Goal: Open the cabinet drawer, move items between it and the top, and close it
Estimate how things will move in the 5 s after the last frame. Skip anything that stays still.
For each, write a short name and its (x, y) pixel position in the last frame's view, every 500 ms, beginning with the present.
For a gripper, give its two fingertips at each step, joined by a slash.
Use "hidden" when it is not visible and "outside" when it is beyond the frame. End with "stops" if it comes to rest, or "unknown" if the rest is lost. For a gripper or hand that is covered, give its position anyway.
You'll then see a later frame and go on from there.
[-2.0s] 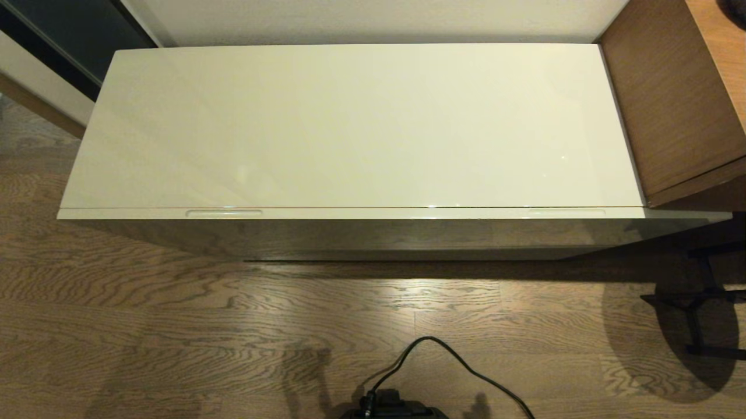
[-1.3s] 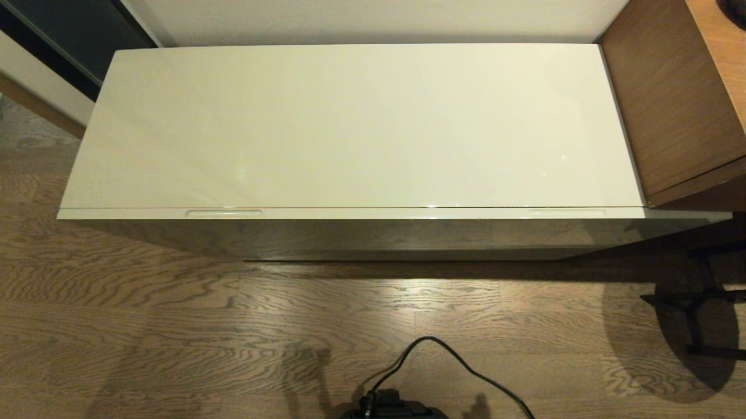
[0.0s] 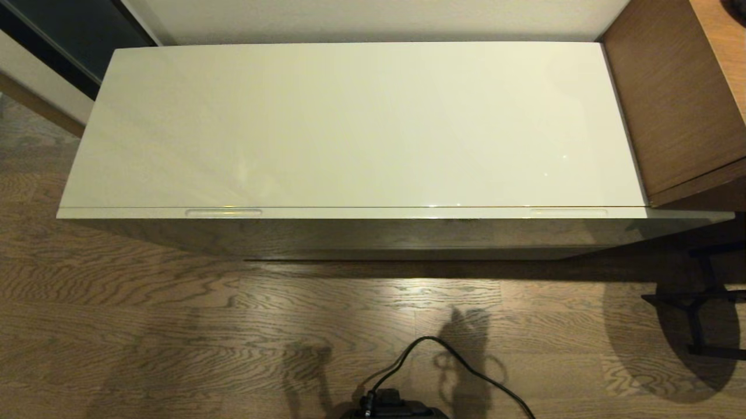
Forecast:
robot's left gripper: outside (126, 196)/(129, 195) (161, 193)/(163, 192) (196, 196)/(198, 195) (201, 210)/(204, 209) (203, 215)/(206, 214) (210, 212)/(213, 212) (223, 210)/(225, 210) (228, 214)/(231, 214) stops
robot's right gripper: outside (651, 201)/(653, 202) (587, 185)/(588, 185) (580, 212)/(581, 212) (579, 226)/(581, 227) (578, 226)/(580, 227) (573, 228)/(575, 228) (570, 221)/(572, 222) (571, 222)/(572, 223) (575, 208)/(577, 209) (567, 226)/(568, 227)

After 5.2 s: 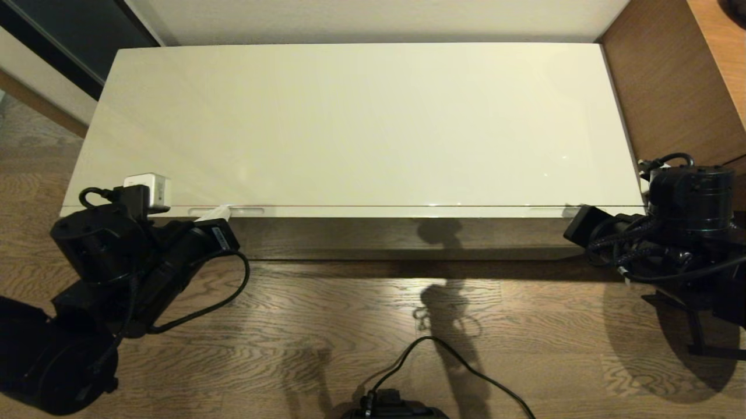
white cabinet drawer: (387, 230) (387, 230) (387, 230) (387, 230) (387, 230) (387, 230) (387, 230) (387, 230) (387, 232) (388, 235) (389, 245)
robot's left gripper: (231, 218)/(233, 218) (232, 218)/(234, 218) (233, 220)/(235, 219) (234, 221)/(236, 221) (235, 223)/(237, 223) (236, 224)/(239, 224) (236, 225)/(239, 225) (241, 227)/(243, 227) (241, 229)/(243, 229) (241, 239)/(243, 239) (235, 270)/(237, 270)
robot's right gripper: (565, 226)/(567, 227) (573, 201)/(575, 201) (572, 208)/(573, 208) (566, 216)/(568, 217) (573, 246)/(575, 247) (582, 237)/(584, 238) (594, 211)/(595, 212) (583, 210)/(585, 210) (576, 218)/(578, 218) (574, 236)/(576, 236) (583, 268)/(584, 269)

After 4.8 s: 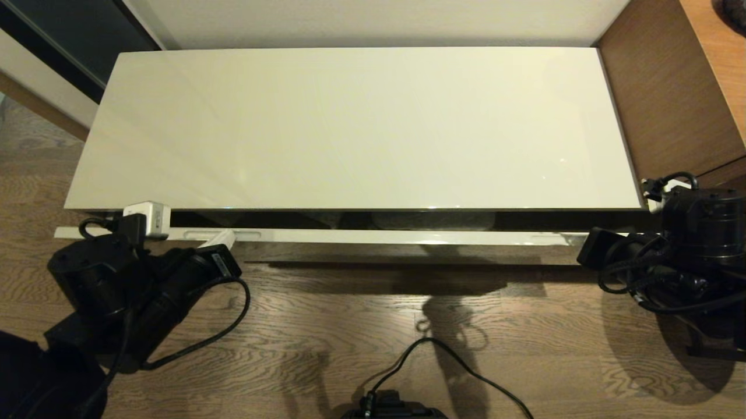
white cabinet drawer: (388, 237) (391, 258) (393, 293) stops
patterned tissue pack: hidden (304, 239) (301, 274) stops
robot's left gripper: (238, 256)/(240, 255) (222, 326)/(224, 325) (183, 365)/(185, 364) (49, 340)/(53, 339) outside outside outside outside outside outside outside
robot's right gripper: (577, 255)/(579, 255) (602, 303)/(604, 304) (685, 349)/(688, 349) outside outside outside outside outside outside outside outside

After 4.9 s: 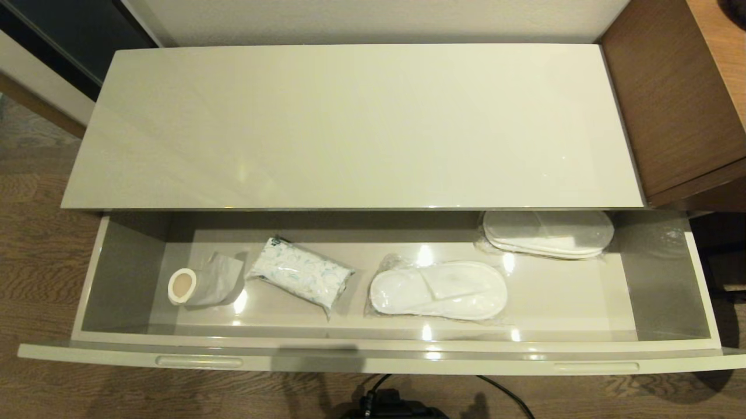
robot's left gripper: outside outside outside (1, 297)/(5, 296) (111, 340)/(113, 338) (156, 299)/(159, 297) (174, 301)/(190, 286) (202, 301)/(233, 261) (218, 285)/(230, 268) (223, 279)/(225, 277) (216, 287)/(221, 280)

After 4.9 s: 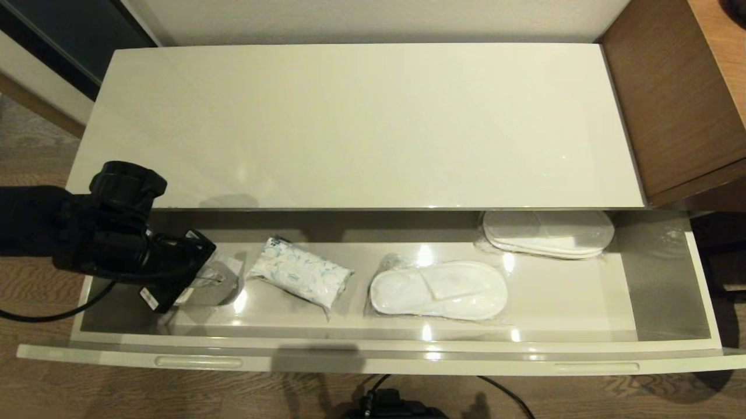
robot's left gripper: (218, 284)/(220, 282) (211, 295)/(231, 266) (219, 306)/(246, 263) (228, 297)/(256, 250) (230, 300)/(260, 253) (238, 300)/(266, 253) (245, 298)/(271, 253) (251, 293)/(276, 248) (253, 289)/(279, 243) (258, 288)/(292, 248) (261, 286)/(296, 247)

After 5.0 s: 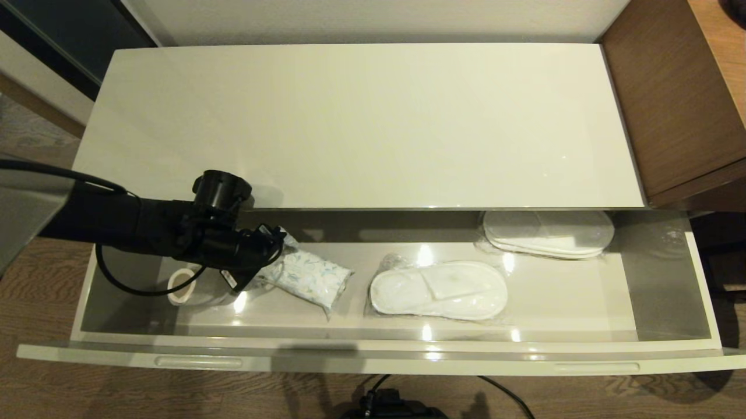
white cabinet drawer: (393, 293) (393, 293) (393, 293) (393, 293) (393, 293) (393, 293) (393, 293) (393, 302) (393, 308) stops
patterned tissue pack: (301, 274) (301, 274) (301, 274) (301, 274) (301, 274) (301, 274) (301, 274) (301, 284) (301, 288) stops
robot's left gripper: (261, 286)/(296, 247) (259, 289)/(294, 251) (257, 288)/(293, 250) (246, 294)/(291, 261) (249, 308)/(296, 276) (239, 318)/(288, 284) (243, 327)/(292, 294) (244, 337)/(292, 304) (244, 326)/(291, 292) (250, 304)/(293, 270) (255, 296)/(299, 264)

